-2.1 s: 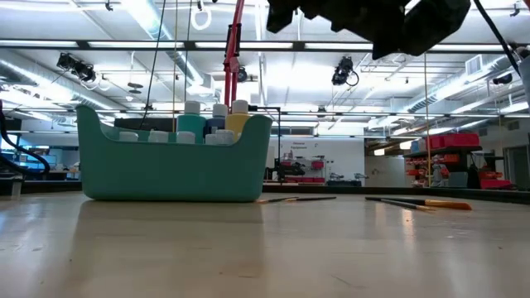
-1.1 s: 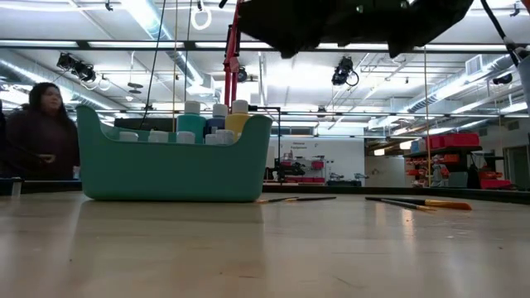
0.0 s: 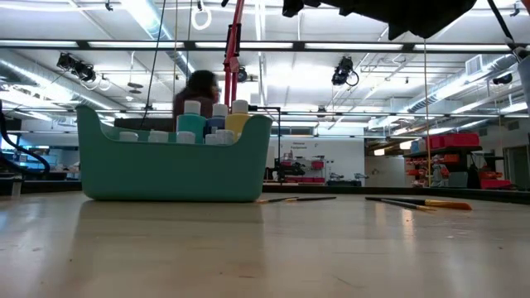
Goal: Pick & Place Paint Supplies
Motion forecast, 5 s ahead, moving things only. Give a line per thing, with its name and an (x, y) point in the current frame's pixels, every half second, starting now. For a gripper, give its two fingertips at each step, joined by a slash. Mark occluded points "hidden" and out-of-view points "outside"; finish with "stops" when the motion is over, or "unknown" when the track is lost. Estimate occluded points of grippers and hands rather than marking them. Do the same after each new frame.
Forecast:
thin black paintbrush: (224, 2) (226, 3) (262, 22) (337, 10) hidden hidden hidden hidden hidden hidden hidden
robot's right gripper: outside outside (258, 5)/(258, 6) outside outside outside outside outside (401, 24)/(395, 38) (369, 70)/(366, 77) (337, 110)/(334, 115)

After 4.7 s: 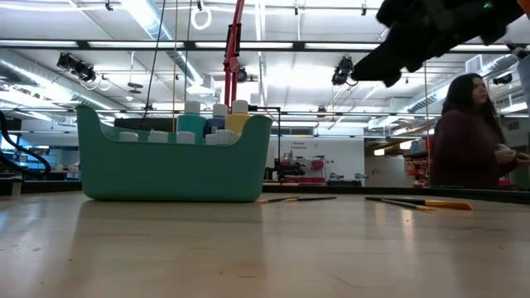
black paintbrush with orange tip: (277, 199) (277, 199) (277, 199) (277, 199) (277, 199) (277, 199) (277, 199) (277, 199) (277, 199) (277, 199) (265, 198)
robot's right gripper: (353, 71)/(349, 78) (337, 130)/(334, 133) (332, 133)/(330, 136) (332, 133)/(330, 136) (328, 127)/(325, 131) (321, 114)/(317, 119) (322, 108)/(317, 116) (318, 101)/(312, 107) (314, 151)/(307, 153) (316, 199)/(312, 198) (323, 208)/(320, 207)

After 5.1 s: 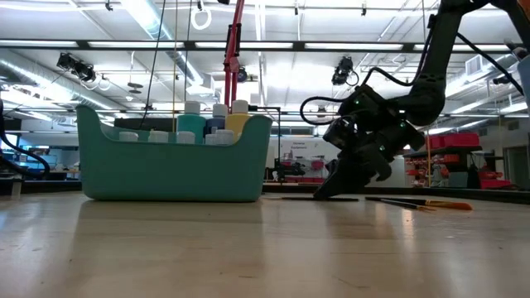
black paintbrush with gold ferrule: (314, 199) (313, 199) (313, 199) (313, 199) (313, 199) (332, 183) (358, 97) hidden hidden hidden hidden
robot's right gripper: (323, 208)/(322, 208) (313, 202)/(311, 203) (298, 215)/(296, 214) (294, 219)/(293, 217) (292, 218)/(292, 218) (301, 196)/(301, 196) (315, 107)/(315, 108) outside outside outside outside

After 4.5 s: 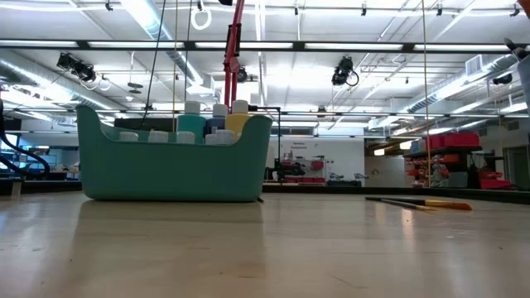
black paintbrush with gold ferrule: hidden hidden hidden hidden hidden hidden (471, 7) (455, 12) (447, 17) (464, 15) hidden

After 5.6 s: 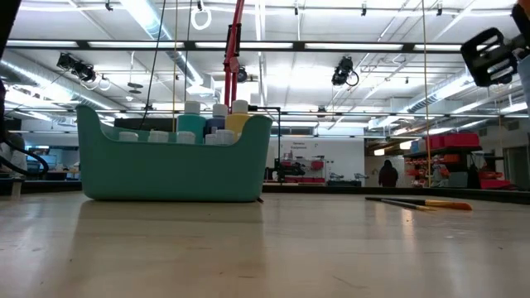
teal basket of paint bottles: (175, 159) (175, 159) (175, 159) (175, 159) (158, 159) (142, 160) stops
robot's left gripper: outside outside (350, 70)/(359, 65) (317, 121)/(323, 121) (280, 144)/(283, 146) (261, 148)/(263, 151) (273, 77)/(276, 77) (251, 56)/(254, 56) (243, 56)/(245, 57) (240, 53)/(243, 53) (238, 49)/(241, 47)
robot's right gripper: outside outside/(493, 3) (399, 19)/(392, 33) (368, 52)/(366, 63) (366, 54)/(364, 65) (358, 73)/(358, 83) (291, 113)/(299, 119) (236, 175)/(248, 178) (248, 198)/(260, 199) (263, 213)/(264, 213) (261, 203)/(261, 203)

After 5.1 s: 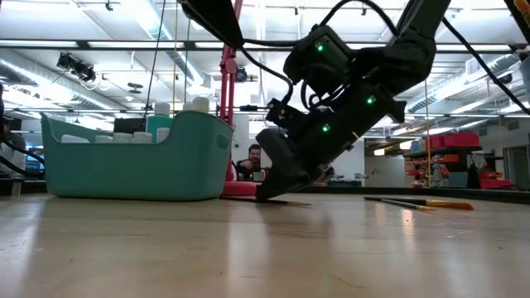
black paintbrush with orange tip: (265, 201) (268, 203) (271, 203) (273, 203) (275, 204) (353, 111) (452, 50) hidden hidden hidden hidden
robot's left gripper: (238, 49)/(241, 47) (238, 49)/(241, 47) (239, 48)/(242, 47) (239, 48)/(242, 46) (240, 48)/(243, 46) (241, 47)/(244, 45) (247, 43)/(251, 40) (249, 41)/(252, 39) (250, 41)/(253, 38) (258, 35)/(261, 32) (260, 33)/(263, 30)
robot's right gripper: (265, 207)/(265, 207) (273, 214)/(278, 213) (277, 227)/(285, 224) (279, 227)/(281, 227) (279, 204)/(279, 204) (345, 107)/(345, 108) (498, 19)/(494, 21) outside outside outside outside

